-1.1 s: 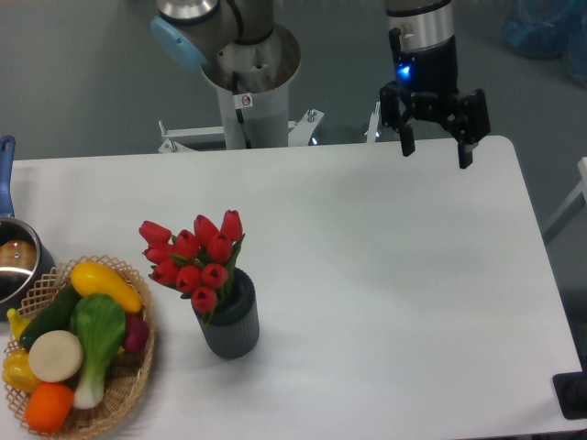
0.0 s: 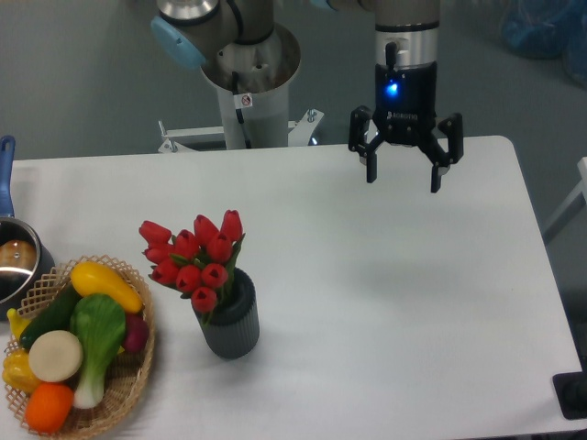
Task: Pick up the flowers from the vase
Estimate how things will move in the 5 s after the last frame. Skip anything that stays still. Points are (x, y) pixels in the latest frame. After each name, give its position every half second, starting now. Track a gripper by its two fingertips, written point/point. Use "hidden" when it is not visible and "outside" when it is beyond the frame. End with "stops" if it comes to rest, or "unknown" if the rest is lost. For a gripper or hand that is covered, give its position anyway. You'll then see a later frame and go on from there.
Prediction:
gripper: (432, 188)/(373, 180) (405, 228)/(347, 213) (373, 252)/(318, 232) (314, 266)/(271, 234) (274, 263)/(234, 227) (262, 268)/(224, 231) (233, 279)/(200, 238) (233, 285)/(200, 243) (231, 292)/(198, 249) (218, 294)/(192, 258) (211, 287)/(201, 274)

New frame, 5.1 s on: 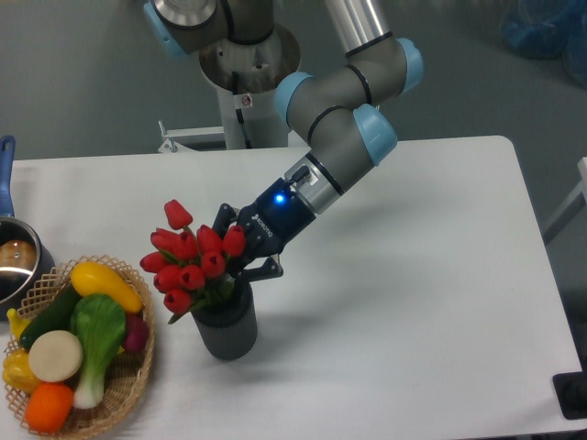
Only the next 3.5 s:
red tulip bouquet: (193, 264) (199, 259) (205, 240) (188, 209) (218, 186) (263, 165) (356, 164) (415, 163)
gripper: (210, 286)/(201, 274) (216, 284)/(206, 272) (224, 266)/(213, 253) (201, 235)/(189, 222) (204, 216)/(189, 202) (278, 193)/(259, 179) (402, 193)/(382, 183) (431, 185)/(410, 176)

